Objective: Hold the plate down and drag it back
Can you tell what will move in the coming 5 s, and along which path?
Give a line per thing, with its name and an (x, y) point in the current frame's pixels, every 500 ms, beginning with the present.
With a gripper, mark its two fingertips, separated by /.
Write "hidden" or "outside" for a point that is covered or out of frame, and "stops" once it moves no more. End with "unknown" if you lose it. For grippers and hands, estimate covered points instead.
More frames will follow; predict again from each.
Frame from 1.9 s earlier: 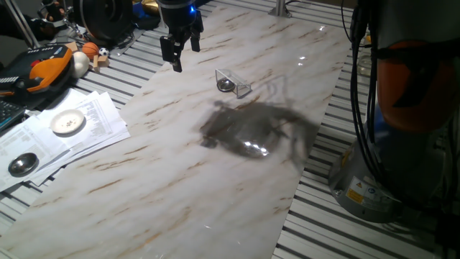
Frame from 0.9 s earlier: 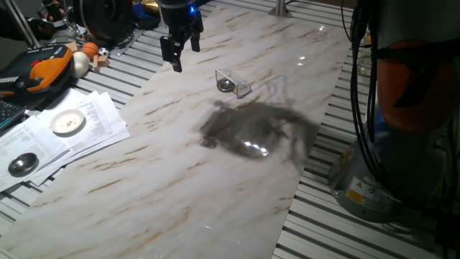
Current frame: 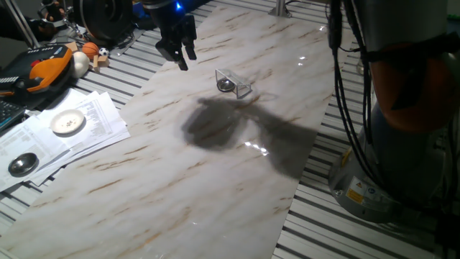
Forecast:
gripper: (185, 67)/(192, 59) (188, 64)/(189, 63) (188, 63)/(188, 63) (188, 63)/(188, 63) (192, 65)/(192, 65) (198, 68)/(198, 68) (204, 76)/(204, 76) (204, 76)/(204, 76) (204, 76)/(204, 76) (208, 79)/(208, 79) (212, 82)/(212, 82)

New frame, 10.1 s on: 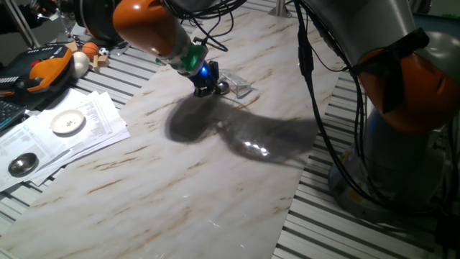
small metal plate: (221, 88) (219, 90) (216, 92) (214, 93) (214, 94) (212, 95) (209, 97) (207, 101) (205, 105) stops
gripper: (216, 91)/(216, 91) (213, 93)/(213, 93) (210, 96)/(210, 96) (210, 95)/(210, 95) (208, 96)/(208, 96) (207, 98)/(207, 98) (204, 101)/(204, 101) (202, 104)/(202, 104) (198, 108)/(198, 108) stops

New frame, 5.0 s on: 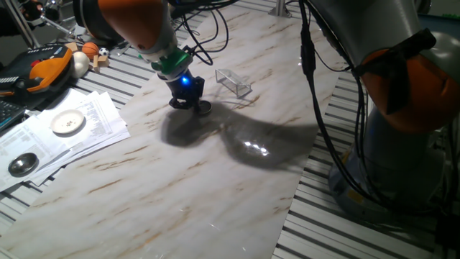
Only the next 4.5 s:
small metal plate: (202, 107) (202, 108) (202, 108) (201, 108) (199, 110) (196, 112) (195, 115) stops
gripper: (196, 109)/(196, 109) (197, 109)/(197, 109) (197, 108)/(197, 108) (196, 110)/(196, 110) (192, 113)/(192, 113) (191, 115)/(191, 115) (188, 119)/(188, 119) (186, 109)/(186, 109) (196, 86)/(196, 86) (199, 70)/(199, 70)

